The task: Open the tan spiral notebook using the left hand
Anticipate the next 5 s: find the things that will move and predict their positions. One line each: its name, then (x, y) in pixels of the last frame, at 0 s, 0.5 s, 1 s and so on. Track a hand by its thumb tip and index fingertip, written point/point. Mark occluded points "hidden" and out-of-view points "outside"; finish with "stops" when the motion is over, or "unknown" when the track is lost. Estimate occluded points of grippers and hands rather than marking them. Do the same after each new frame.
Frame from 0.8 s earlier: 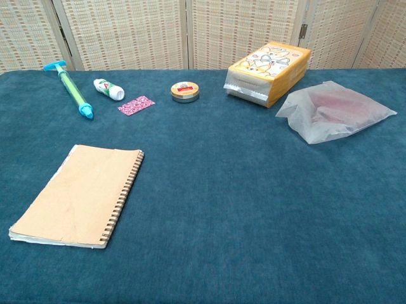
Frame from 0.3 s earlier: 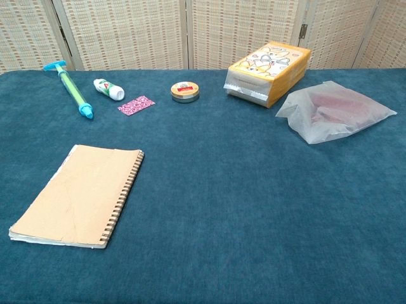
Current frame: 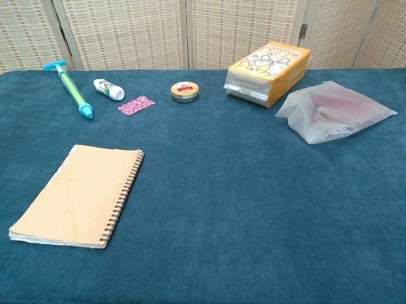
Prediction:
tan spiral notebook: (82, 197) (82, 197) (82, 197) (82, 197) (82, 197) (84, 197) (91, 195) (104, 190) (111, 182) (110, 180) (90, 173)
left robot hand: outside (0, 174)/(10, 123) (0, 188)/(31, 139) (10, 195)/(47, 147) (23, 200)/(59, 153) (35, 201)/(72, 154) (48, 200)/(82, 154) (64, 188)/(91, 149) (80, 178)/(108, 144) (92, 177)/(114, 157) (77, 169)/(94, 158)

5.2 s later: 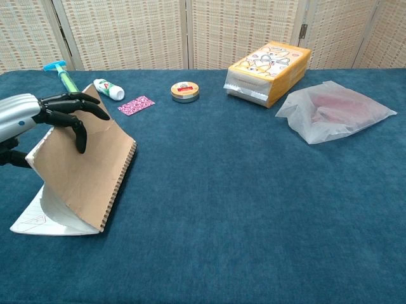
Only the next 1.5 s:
tan spiral notebook: (78, 167) (95, 187) (106, 189) (134, 203)
left robot hand: (63, 163)/(82, 152) (119, 186)/(139, 174) (143, 176)/(143, 132) (70, 128)/(63, 93)

